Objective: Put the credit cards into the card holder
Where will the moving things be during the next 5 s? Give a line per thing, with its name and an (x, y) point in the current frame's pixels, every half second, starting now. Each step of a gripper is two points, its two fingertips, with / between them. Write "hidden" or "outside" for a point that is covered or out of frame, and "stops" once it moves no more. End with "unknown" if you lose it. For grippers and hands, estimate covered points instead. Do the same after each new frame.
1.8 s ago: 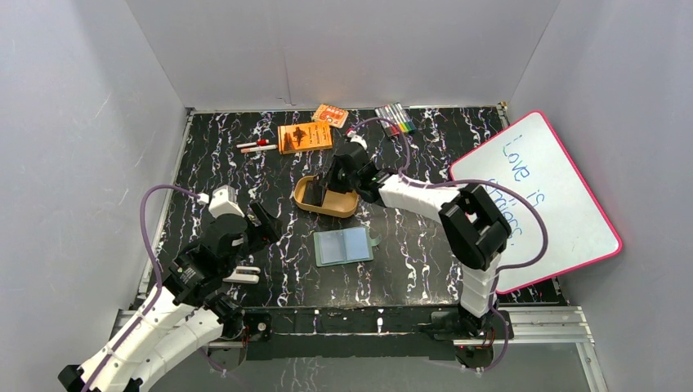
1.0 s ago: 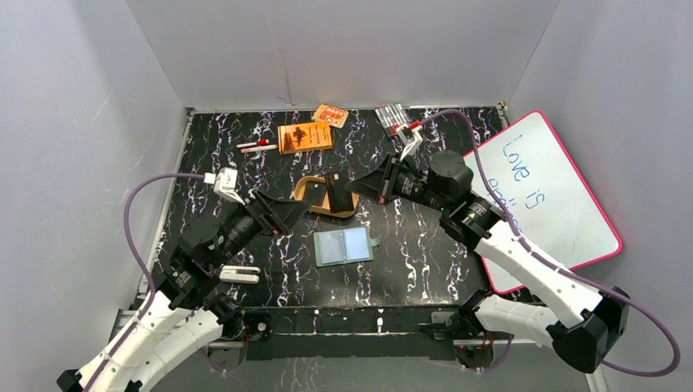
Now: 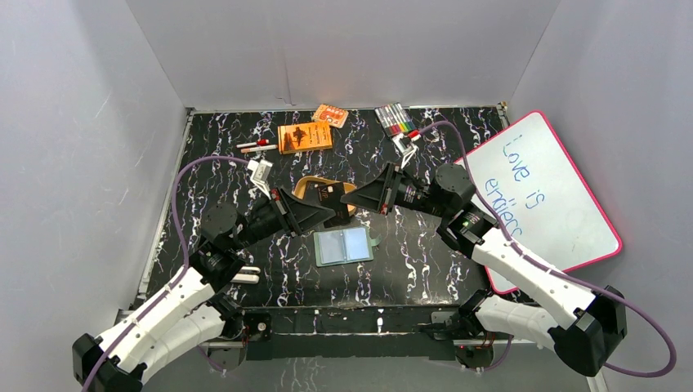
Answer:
black credit card: (335, 205) (332, 204) (348, 209) (354, 237) (352, 242) (349, 242) (347, 243) stops
robot's left gripper: (334, 210)/(335, 210) (332, 207)/(332, 208) (308, 219)/(323, 212) (302, 256)/(320, 247) (303, 261)/(321, 252) (306, 259)/(320, 252) (311, 258)/(320, 254) stops
robot's right gripper: (341, 197)/(341, 197) (340, 203)/(340, 203) (356, 203)/(356, 203) (363, 245)/(363, 245) (357, 242)/(357, 242) (356, 243)/(356, 243) (353, 243)/(353, 243) stops

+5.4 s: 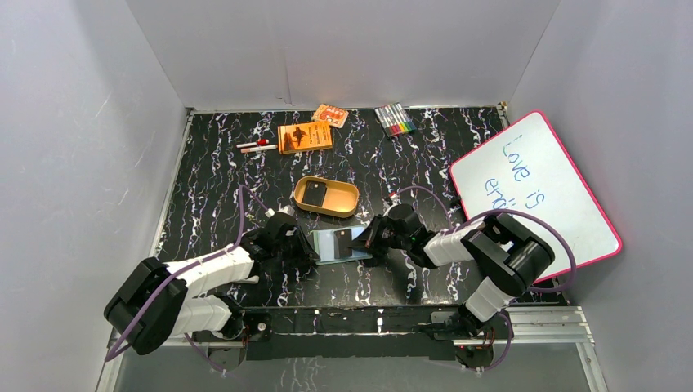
robot's left gripper: (315, 259)/(319, 257) (315, 259)/(319, 257) (316, 259)/(319, 257) (317, 259)/(320, 258) (316, 259)/(320, 258) (316, 259)/(320, 258) (317, 259)/(320, 258) (306, 252)/(314, 249) (270, 229)/(291, 218) (262, 236)/(284, 225) (263, 238)/(284, 227)
robot's right gripper: (350, 244)/(350, 244) (345, 245)/(345, 245) (343, 245)/(343, 245) (338, 245)/(338, 245) (339, 246)/(347, 250) (337, 245)/(344, 247) (333, 244)/(341, 246) (337, 221)/(352, 222) (320, 182)/(335, 185) (315, 188)/(329, 193) (317, 190)/(328, 194)

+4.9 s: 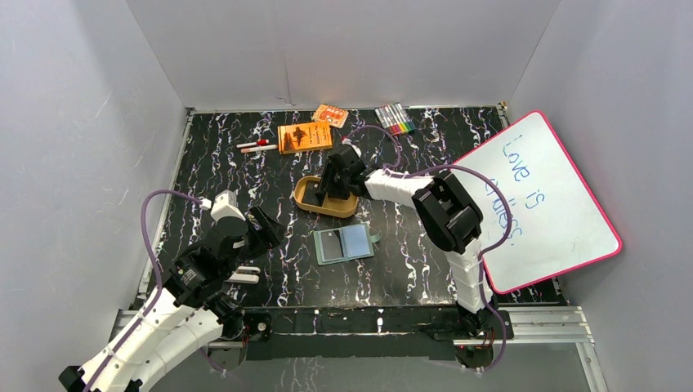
black credit card: (314, 194) (314, 194) (314, 194) (314, 194) (314, 194) (315, 194) (318, 191) (321, 186) (328, 189) (353, 219) (374, 243)
robot's left gripper: (262, 237)/(284, 226) (263, 239)/(285, 227) (263, 239)/(285, 227) (263, 239)/(285, 227) (263, 239)/(285, 227) (263, 239)/(285, 228) (263, 239)/(285, 228) (261, 238)/(283, 226) (256, 228)/(278, 217) (292, 227)/(311, 221) (314, 240)/(331, 235)
robot's right gripper: (318, 191)/(329, 194) (318, 191)/(323, 192) (322, 193)/(327, 195) (317, 193)/(328, 196) (322, 196)/(326, 197) (327, 196)/(328, 196) (326, 192)/(326, 192) (325, 188)/(325, 188) (337, 179)/(337, 179) (365, 212)/(365, 212) (380, 238)/(380, 238)

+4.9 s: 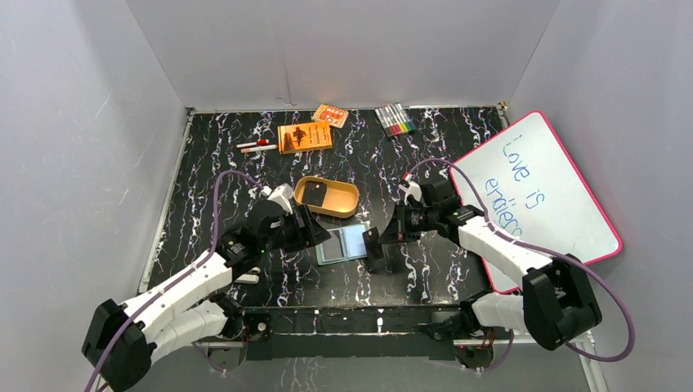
black credit card: (372, 244) (376, 241) (375, 245) (373, 247) (366, 247) (360, 247) (354, 247) (357, 248) stops
robot's left gripper: (312, 239)/(329, 234) (313, 245)/(330, 240) (312, 248)/(329, 243) (312, 248)/(330, 243) (313, 249)/(331, 243) (327, 241)/(345, 235) (329, 240)/(348, 235) (337, 239)/(339, 238) (334, 240)/(336, 240) (336, 240)/(341, 239) (336, 237)/(348, 234)
robot's right gripper: (379, 240)/(379, 240) (382, 236)/(382, 236) (382, 240)/(382, 240) (379, 239)/(379, 239) (373, 240)/(373, 240) (367, 241)/(367, 241) stops

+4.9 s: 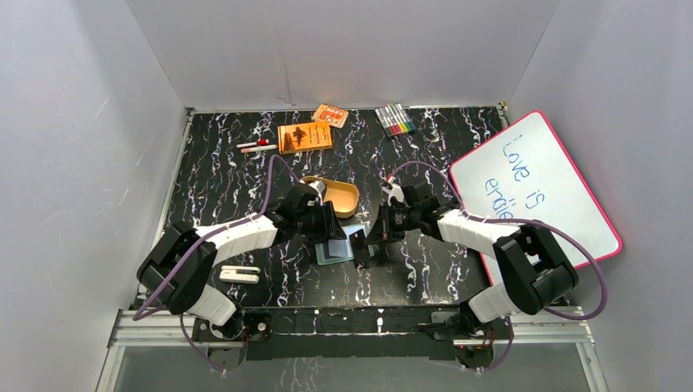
black credit card: (331, 245) (331, 245) (331, 245) (331, 245) (331, 245) (329, 244) (327, 244) (324, 244) (318, 246) stops
green card holder with blue sleeves: (343, 244) (343, 244) (343, 244) (343, 244) (342, 244) (340, 243) (338, 243) (334, 247) (329, 250) stops
robot's left gripper: (335, 239)/(346, 236) (343, 232)/(352, 230) (345, 232)/(352, 230) (342, 237)/(354, 234) (345, 240)/(359, 238) (349, 240)/(354, 239) (348, 238)/(350, 238) (328, 242)/(330, 242) (309, 246)/(312, 245) (323, 246)/(326, 246) (327, 248)/(337, 246)

